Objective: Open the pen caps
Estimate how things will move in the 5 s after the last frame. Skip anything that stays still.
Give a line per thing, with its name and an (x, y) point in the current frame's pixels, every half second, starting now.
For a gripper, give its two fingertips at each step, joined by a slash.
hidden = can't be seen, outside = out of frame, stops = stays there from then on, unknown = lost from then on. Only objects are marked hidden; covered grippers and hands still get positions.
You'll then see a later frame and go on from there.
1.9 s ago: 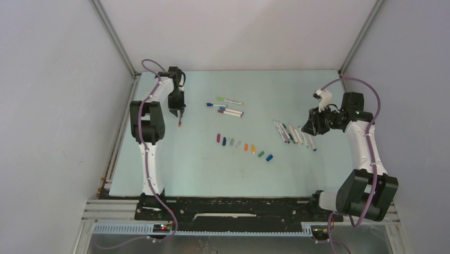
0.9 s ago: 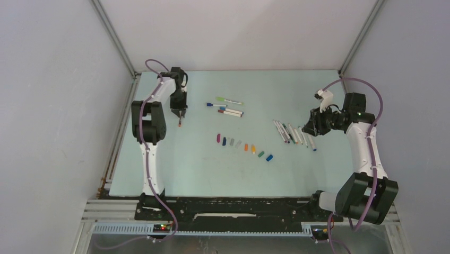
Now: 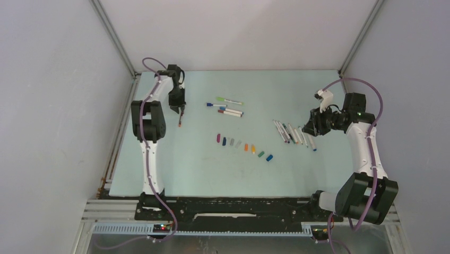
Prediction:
thin red pen: (181, 116) (181, 116) (181, 116) (181, 115) (219, 122) (246, 127) (258, 130) (263, 134) (263, 138) stops
clear pen cap: hidden hidden hidden hidden hidden (243, 110) (254, 112) (258, 116) (257, 120) stops
robot's left gripper: (180, 113)/(183, 112) (181, 111)/(184, 110) (183, 111)/(183, 111) (182, 106)/(182, 106) (207, 110)/(207, 110) (246, 115)/(246, 115) (257, 120)/(257, 120) (260, 122)/(263, 123) (256, 117)/(263, 117) (259, 118)/(263, 118) (260, 119)/(262, 119)
robot's right gripper: (302, 129)/(307, 127) (303, 129)/(307, 127) (303, 129)/(308, 127) (302, 129)/(306, 126) (273, 141)/(275, 134) (259, 142)/(260, 136) (257, 137)/(258, 133) (258, 135)/(258, 135) (260, 141)/(260, 141) stops

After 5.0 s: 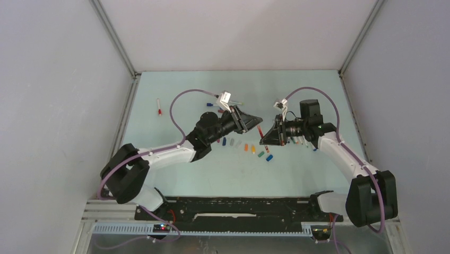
thin red pen: (263, 139) (257, 138) (261, 142) (288, 140) (315, 137) (322, 137) (319, 140) stops
robot's left gripper: (260, 119)/(262, 119) (252, 114)/(252, 114) (211, 77)/(211, 77) (227, 125)/(227, 125) (250, 153)/(250, 153) (262, 157)/(262, 157) (265, 161)/(265, 161) (274, 161)/(274, 161) (281, 159)/(281, 159) stops
robot's right gripper: (260, 141)/(260, 141) (255, 140)/(255, 140) (259, 145)/(259, 145) (298, 130)/(298, 130) (319, 138)/(319, 138) (320, 139)/(321, 139) (317, 141)/(321, 141) (317, 138)/(321, 138) (315, 137)/(320, 137) stops

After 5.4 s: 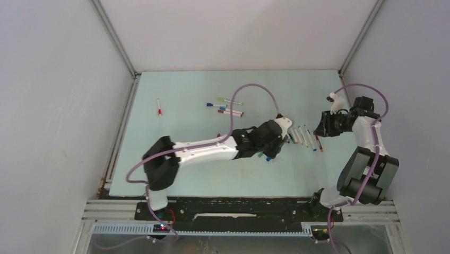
thin white marker with red tip: (159, 106) (159, 106) (159, 106) hidden (159, 106) hidden hidden (174, 97) (198, 102) (230, 111) (249, 121)
red marker cap: (160, 113) (160, 113) (160, 113) hidden (160, 113) (160, 113) (160, 113) (170, 110) (200, 114) (229, 124) (247, 134)
robot's left gripper: (275, 147)/(280, 151) (230, 118)/(246, 126) (173, 106)/(191, 103) (155, 115)/(168, 107) (155, 112)/(164, 108) (157, 113)/(161, 111) (160, 113)/(160, 113) (166, 110)/(166, 110) (198, 112)/(198, 112) (243, 132)/(243, 132) (263, 145)/(263, 145)
robot's right gripper: (314, 133)/(318, 132) (314, 127)/(318, 125) (311, 127)/(316, 125) (309, 127)/(313, 125) (309, 127)/(313, 125) (309, 128)/(313, 126) (309, 128)/(313, 126) (301, 129)/(305, 126) (283, 136)/(286, 127) (278, 149)/(278, 137) (274, 139)/(276, 133)

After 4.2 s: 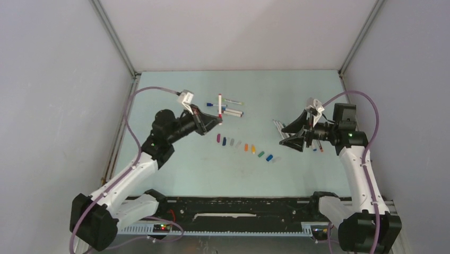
thin white marker with red tip: (220, 106) (239, 116) (258, 126) (274, 132) (279, 123) (283, 107) (287, 90) (288, 104) (288, 129) (282, 137) (271, 129)
red marker cap: (220, 119) (238, 129) (256, 138) (271, 144) (276, 135) (274, 149) (269, 171) (254, 168) (234, 156) (214, 148) (198, 144)
robot's left gripper: (221, 118)/(221, 118) (256, 142)/(256, 142) (270, 145)/(270, 145) (272, 147)/(272, 147) (278, 136)/(278, 136) (280, 137)/(280, 137) (275, 159)/(275, 159) (260, 172)/(260, 172) (234, 157)/(234, 157) (214, 148)/(214, 148) (198, 143)/(198, 143)
robot's right gripper: (279, 141)/(281, 131) (277, 144)/(277, 134) (271, 136)/(272, 133) (270, 134)/(270, 134) (278, 119)/(278, 119) (279, 118)/(279, 118) (281, 97)/(281, 97) (285, 96)/(285, 96) (286, 131)/(286, 131) (279, 137)/(279, 137) (270, 131)/(270, 131)

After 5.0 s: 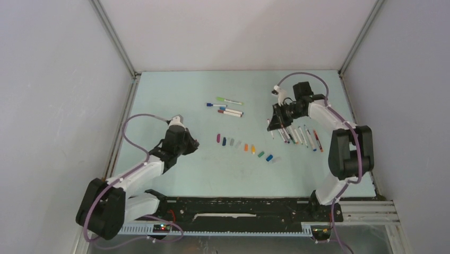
thin white marker with red tip: (270, 128) (262, 121) (255, 113) stops
red marker cap: (196, 144) (195, 140) (193, 136) stops
robot's left gripper: (197, 143)/(197, 143) (194, 132)/(194, 132) (192, 135)/(192, 135) (191, 134)/(191, 133) (189, 135)/(193, 132) (182, 127)/(191, 121) (178, 134)/(188, 128) (179, 137)/(189, 130) (179, 137)/(189, 131) (179, 138)/(190, 131) (180, 140)/(190, 134)
robot's right gripper: (268, 129)/(268, 129) (256, 105)/(256, 105) (253, 109)/(254, 109) (254, 111)/(255, 110) (250, 108)/(253, 107) (235, 107)/(239, 104) (234, 109)/(235, 108) (234, 111)/(236, 110) (234, 115)/(235, 113) (232, 118)/(233, 117) (234, 123)/(235, 121)

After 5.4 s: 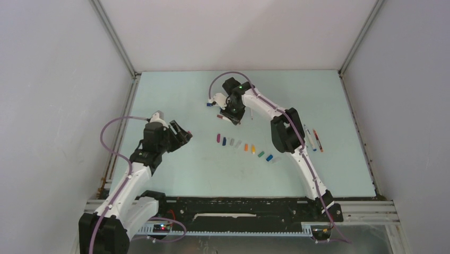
thick white marker with brown tip: (230, 120) (230, 123) (229, 122) (233, 136) (232, 140) (232, 142) (235, 143) (236, 144) (236, 144) (241, 142) (244, 141)
brown marker cap: (220, 116) (220, 119) (218, 117) (222, 129) (222, 132) (221, 135) (225, 135) hidden hidden hidden hidden
robot's left gripper: (180, 141)/(191, 135) (188, 142)/(197, 136) (197, 132)/(203, 127) (211, 134)/(217, 130) (217, 132)/(221, 129) (221, 133)/(222, 132) (226, 131)/(226, 131) (228, 127)/(228, 127) (178, 85)/(178, 85) (186, 112)/(186, 112) (192, 135)/(192, 135)
robot's right gripper: (235, 125)/(236, 122) (236, 124)/(236, 124) (235, 125)/(235, 125) (239, 142)/(239, 142) (236, 148)/(236, 148) (236, 147)/(236, 147) (235, 149)/(236, 146) (234, 146)/(234, 146) (232, 153)/(232, 153) (240, 146)/(240, 146) (241, 145)/(242, 145)

